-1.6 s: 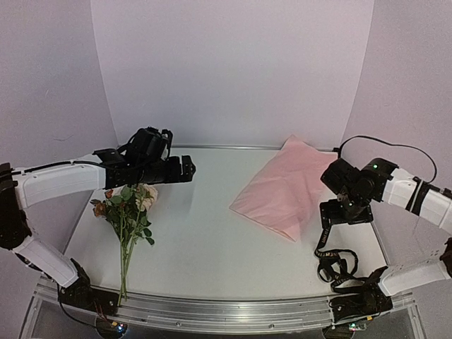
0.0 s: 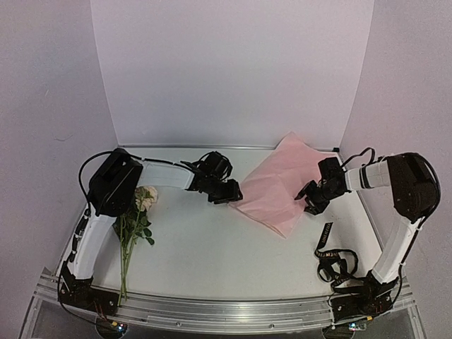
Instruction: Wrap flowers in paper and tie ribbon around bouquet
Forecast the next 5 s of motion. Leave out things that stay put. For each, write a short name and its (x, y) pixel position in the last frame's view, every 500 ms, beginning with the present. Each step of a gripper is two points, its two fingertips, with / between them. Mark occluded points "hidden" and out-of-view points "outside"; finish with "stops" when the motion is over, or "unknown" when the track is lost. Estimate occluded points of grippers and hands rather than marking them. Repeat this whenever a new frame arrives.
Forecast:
pink wrapping paper: (282, 186) (261, 191) (240, 197) (224, 203) (243, 214) (244, 215) (242, 214) (239, 212) (237, 210) (233, 208) (232, 207)
left gripper: (241, 199)/(242, 196) (222, 204)/(223, 200) (203, 208)/(204, 205) (188, 213)/(189, 210) (197, 223)/(197, 219) (197, 224)/(197, 220) (195, 225)/(195, 221) (192, 226)/(193, 221) (189, 228)/(192, 222) (182, 232)/(193, 221) (186, 235)/(200, 223)
right gripper: (307, 210)/(296, 198) (294, 217)/(279, 208) (281, 224)/(262, 217) (266, 232)/(245, 228) (239, 255)/(221, 244) (229, 266)/(209, 253) (229, 267)/(208, 254) (231, 265)/(210, 253) (233, 261)/(215, 250) (239, 250)/(229, 242) (245, 241)/(240, 234)

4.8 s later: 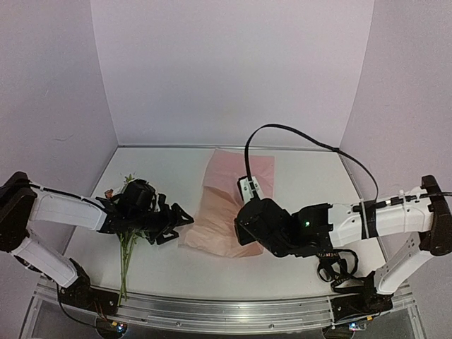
pink wrapping paper: (231, 206) (235, 208) (240, 209) (243, 208) (246, 206) (245, 206) (239, 208) (235, 206) (230, 201) (227, 198) (231, 205)
left gripper: (178, 235)/(194, 221) (201, 235)/(214, 226) (224, 235)/(234, 230) (223, 236)/(232, 232) (210, 237)/(218, 232) (196, 231)/(203, 227) (182, 218)/(188, 215) (175, 208)/(180, 205) (172, 204)/(177, 202) (170, 203)/(175, 200) (173, 205)/(179, 202)
right gripper: (242, 244)/(238, 237) (249, 237)/(245, 230) (257, 230)/(251, 223) (274, 236)/(269, 230) (296, 250)/(292, 244) (307, 257)/(303, 252) (306, 258)/(301, 253) (300, 255)/(293, 250) (285, 244)/(279, 238) (278, 238)/(274, 233) (276, 251)/(274, 244)

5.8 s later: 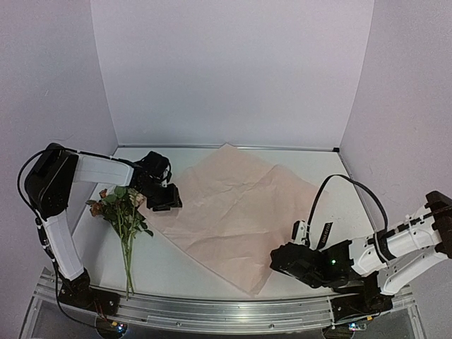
flower bouquet: (124, 220) (124, 220) (124, 220) (124, 220) (124, 220) (119, 220) (148, 181) (191, 145) (228, 159) (231, 172) (230, 174)
left gripper: (175, 208)/(182, 206) (146, 225)/(158, 218) (117, 241)/(134, 230) (105, 251)/(125, 238) (116, 254)/(136, 242) (121, 248)/(132, 243) (149, 210)/(156, 207) (188, 175)/(196, 173) (226, 182)/(234, 181) (215, 193)/(232, 188) (169, 206)/(204, 189)
right gripper: (272, 266)/(271, 257) (282, 264)/(278, 255) (291, 261)/(284, 252) (291, 258)/(282, 251) (278, 253)/(270, 250) (273, 257)/(267, 255) (278, 253)/(271, 251) (290, 247)/(283, 244) (311, 247)/(306, 243) (313, 251)/(308, 247) (310, 251)/(305, 247)

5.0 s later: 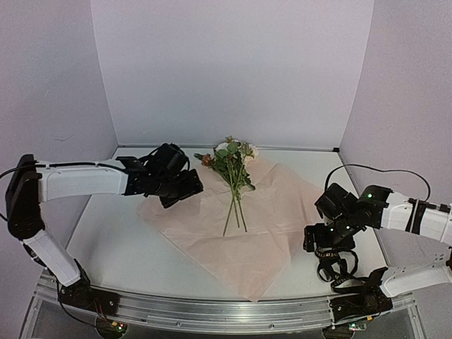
pink wrapping paper: (236, 217) (236, 217) (234, 220) (229, 225) (225, 231) (223, 233) (221, 234) (220, 233) (219, 224) (218, 220) (218, 217)
flower bouquet: (230, 174) (230, 174) (228, 176) (224, 180) (221, 184) (218, 186) stops
left gripper: (166, 207)/(202, 189) (157, 238)/(184, 213) (151, 252)/(171, 229) (149, 250)/(162, 235) (148, 247)/(154, 241) (146, 247)/(149, 244) (144, 248)/(146, 245) (142, 250)/(145, 246) (134, 232)/(144, 221) (150, 226)/(160, 218) (170, 227)/(178, 222)
right gripper: (310, 251)/(304, 247) (308, 252)/(301, 246) (302, 262)/(291, 255) (292, 280)/(276, 272) (282, 299)/(260, 289) (262, 307)/(243, 298) (229, 307)/(221, 300) (219, 312)/(215, 308) (224, 274)/(218, 272) (221, 238)/(211, 233) (219, 212)/(205, 204)

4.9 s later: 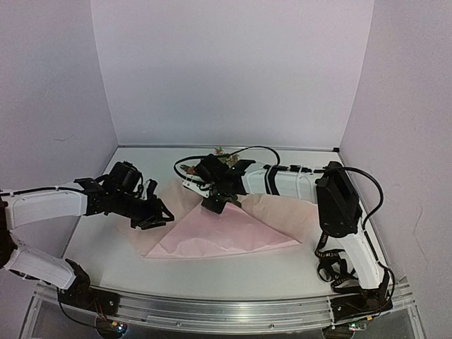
left gripper: (165, 224)/(174, 219) (178, 234)/(185, 231) (181, 240)/(186, 238) (181, 240)/(186, 238) (181, 240)/(186, 238) (182, 236)/(189, 234) (184, 249)/(190, 247) (171, 251)/(176, 249) (165, 251)/(170, 248) stops
right gripper: (218, 213)/(204, 205) (222, 211)/(207, 202) (228, 215)/(213, 205) (245, 222)/(238, 220) (261, 249)/(255, 247) (268, 251)/(262, 248) (268, 251)/(262, 248) (270, 252)/(265, 248) (288, 252)/(284, 247) (291, 250)/(287, 246) (292, 248)/(288, 244)

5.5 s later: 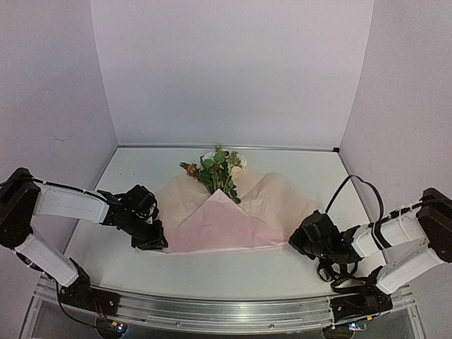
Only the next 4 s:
pink wrapping paper: (217, 214) (216, 213) (217, 214) (219, 216) (221, 218) (221, 218) (221, 219) (222, 221) (224, 222)
flower bouquet: (215, 186) (215, 186) (217, 187) (218, 189) (220, 190) (222, 191) (222, 191) (224, 193) (226, 194)
left gripper: (162, 249)/(167, 246) (212, 243)/(218, 241) (237, 245)/(243, 244) (246, 251)/(251, 250) (254, 258)/(259, 257) (256, 260)/(261, 258) (257, 226)/(262, 224) (259, 218)/(265, 216) (254, 211)/(261, 209)

